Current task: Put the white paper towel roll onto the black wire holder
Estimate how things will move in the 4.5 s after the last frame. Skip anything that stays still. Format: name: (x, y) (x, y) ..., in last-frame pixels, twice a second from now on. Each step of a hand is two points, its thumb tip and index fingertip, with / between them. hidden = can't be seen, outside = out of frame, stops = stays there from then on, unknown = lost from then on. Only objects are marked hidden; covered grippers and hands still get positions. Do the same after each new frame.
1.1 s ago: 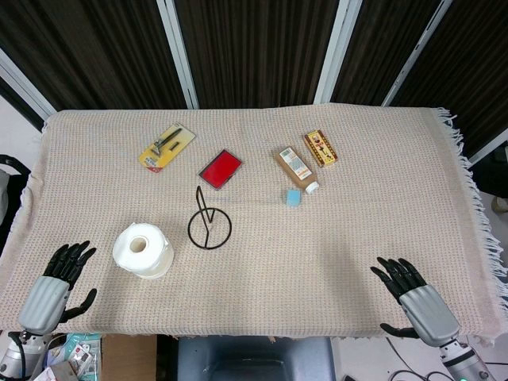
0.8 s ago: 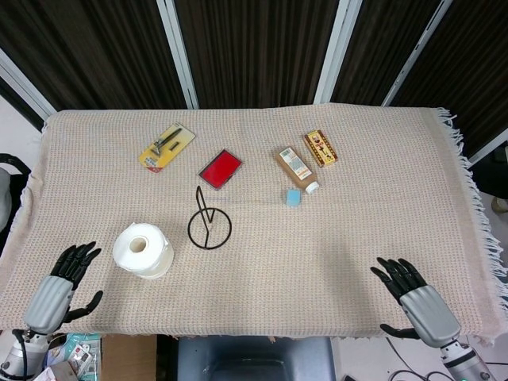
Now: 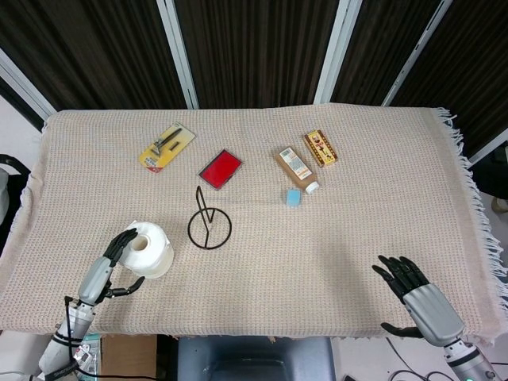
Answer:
white paper towel roll: (144, 250) (145, 245) (142, 242) (113, 210) (151, 178) (177, 180) (191, 183) (199, 197) (200, 221) (202, 220)
left robot hand: (143, 278)/(137, 233) (144, 261)/(131, 220) (141, 255)/(135, 229) (110, 234)/(90, 208) (146, 203)/(127, 171) (174, 204)/(161, 173) (190, 207)/(180, 177) (196, 213)/(192, 173) (179, 221)/(171, 174) (131, 264)/(126, 221)

